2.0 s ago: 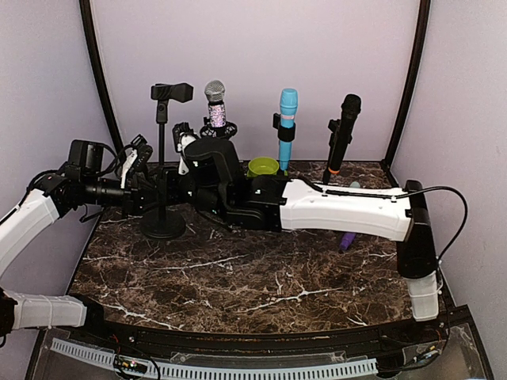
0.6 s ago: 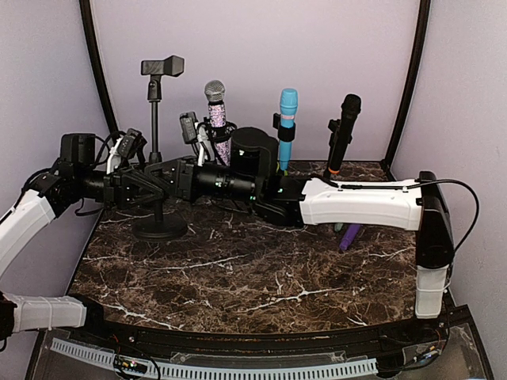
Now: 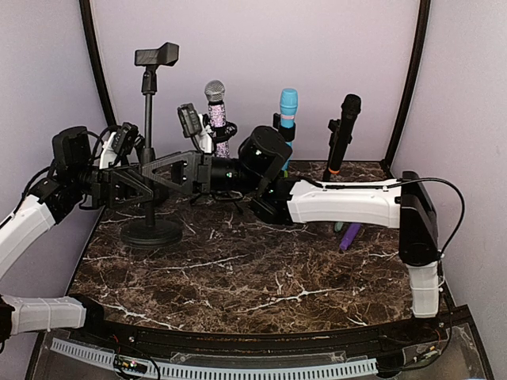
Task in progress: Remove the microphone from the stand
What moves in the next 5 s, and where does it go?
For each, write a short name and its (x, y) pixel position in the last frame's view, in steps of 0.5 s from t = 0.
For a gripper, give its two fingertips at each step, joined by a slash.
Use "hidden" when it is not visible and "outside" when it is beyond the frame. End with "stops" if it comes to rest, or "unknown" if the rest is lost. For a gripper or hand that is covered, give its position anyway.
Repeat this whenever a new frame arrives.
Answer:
black round-base microphone stand: (151, 157) (160, 159) (162, 161) (160, 162) (156, 161) (153, 162) (155, 173) (168, 196) (193, 228) (199, 238) (201, 243)
robot's left gripper: (158, 192)/(152, 194) (167, 184)/(164, 186) (168, 187)/(166, 189) (167, 188)/(165, 191) (160, 190)/(155, 192) (159, 183)/(154, 185) (161, 186)/(158, 188) (165, 191)/(151, 209) (158, 190)/(150, 211) (152, 194)/(152, 216) (161, 216)/(163, 236)
robot's right gripper: (143, 173)/(140, 172) (149, 157)/(174, 154) (148, 162)/(162, 159) (151, 162)/(158, 160) (145, 165)/(146, 163) (153, 159)/(158, 156) (139, 176)/(156, 166) (145, 187)/(151, 184) (181, 222)/(187, 217) (176, 236)/(192, 224) (197, 232)/(226, 216)

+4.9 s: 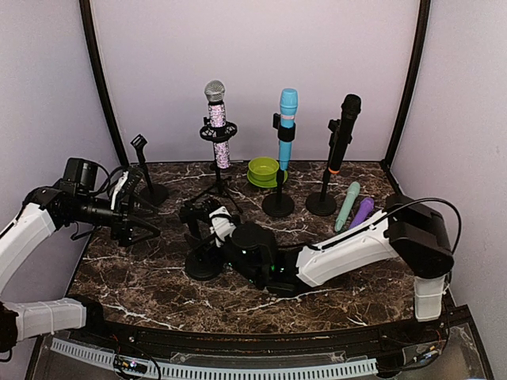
black round-base microphone stand: (201, 243) (201, 245) (201, 245) (196, 242) (138, 224) (121, 215) (128, 207) stops
robot's left gripper: (158, 211)/(159, 232) (180, 217)/(184, 236) (197, 217)/(200, 230) (195, 219)/(196, 225) (133, 198)/(136, 202) (115, 191)/(119, 194) (116, 183)/(124, 187) (100, 182)/(119, 193) (86, 185)/(106, 195) (79, 177)/(100, 187) (73, 171)/(95, 181)
robot's right gripper: (186, 236)/(214, 218) (231, 200)/(265, 192) (250, 185)/(283, 179) (258, 182)/(288, 178) (265, 180)/(293, 177) (266, 185)/(294, 182) (258, 187)/(291, 181) (217, 131)/(256, 126) (206, 125)/(239, 115) (209, 118)/(237, 108) (211, 118)/(226, 112)

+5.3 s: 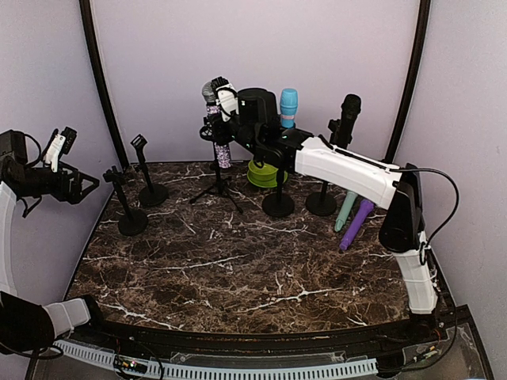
glittery pink microphone: (217, 124) (215, 126) (214, 157) (212, 173) (212, 174) (213, 169) (226, 156) (272, 120) (317, 85) (346, 152) (369, 220)
black tripod stand with ring mount: (218, 166) (217, 173) (217, 205) (216, 216) (215, 220) (215, 220) (214, 220) (210, 220) (206, 219) (203, 221) (201, 222)
robot's left gripper: (77, 171)/(98, 182) (83, 167)/(101, 181) (125, 164)/(133, 181) (175, 170)/(178, 191) (211, 178)/(212, 189) (226, 190)/(225, 195) (223, 186)/(223, 189) (212, 189)/(212, 191) (206, 189)/(207, 192) (200, 180)/(206, 197) (186, 184)/(194, 211)
robot's right gripper: (210, 118)/(223, 113) (209, 119)/(221, 114) (207, 146)/(219, 139) (204, 173)/(215, 164) (205, 171)/(217, 162) (206, 171)/(217, 162) (208, 158)/(219, 149) (208, 114)/(221, 107) (311, 54)/(323, 57) (361, 146)/(372, 151) (383, 197)/(392, 204)

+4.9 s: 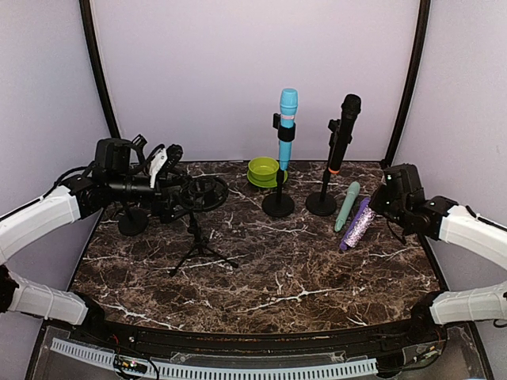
glittery pink microphone: (366, 217) (378, 231) (375, 229) stops
black tripod stand with ring mount: (200, 222) (201, 222) (201, 222) (201, 222) (201, 222) (201, 222) (201, 222) (202, 217) (204, 211) stops
robot's left gripper: (190, 179)/(198, 206) (177, 196)/(184, 222) (173, 199)/(179, 223) (169, 200)/(176, 219) (165, 204)/(172, 213) (166, 201)/(172, 210) (165, 195)/(170, 204) (164, 195)/(170, 204) (163, 193)/(169, 204) (160, 197)/(166, 211) (159, 204)/(166, 218)
robot's right gripper: (376, 194)/(385, 201) (383, 215)/(392, 222) (374, 212)/(387, 222) (371, 196)/(385, 209) (317, 191)/(336, 199) (220, 228)/(237, 227) (225, 254)/(225, 254) (226, 266)/(226, 266) (232, 228)/(232, 228) (243, 234)/(243, 234) (226, 262)/(226, 262)

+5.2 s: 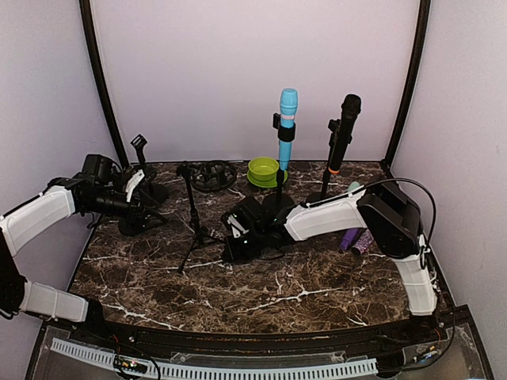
black tripod stand with ring mount: (204, 211) (207, 198) (209, 190) (209, 190) (209, 190) (207, 188) stops
robot's right gripper: (224, 257)/(224, 257) (229, 226)/(229, 226) (229, 223)/(243, 225) (207, 198)/(215, 205) (199, 200)/(206, 207) (198, 205)/(205, 212) (202, 203)/(202, 204) (200, 200)/(206, 205) (199, 199)/(202, 202) stops

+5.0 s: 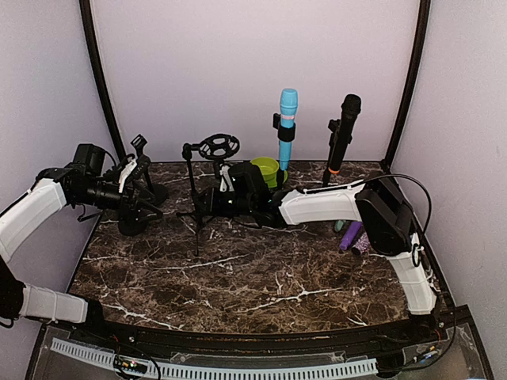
black tripod stand with ring mount: (203, 188) (203, 188) (203, 188) (202, 188) (201, 188) (201, 188) (202, 188) (204, 196) (204, 204) stops
robot's left gripper: (155, 198)/(161, 214) (155, 199)/(161, 215) (154, 199)/(161, 215) (154, 199)/(161, 215) (154, 199)/(161, 215) (154, 199)/(161, 215) (154, 199)/(161, 215) (154, 199)/(161, 215) (154, 200)/(161, 215) (165, 183)/(172, 193) (191, 167)/(199, 177)
robot's right gripper: (197, 200)/(201, 201) (199, 204)/(210, 210) (197, 190)/(202, 200) (197, 197)/(202, 205) (195, 198)/(198, 202) (196, 197)/(199, 200) (196, 198)/(201, 199) (196, 200)/(211, 204) (213, 217)/(224, 224) (230, 208)/(242, 213) (235, 212)/(251, 215)

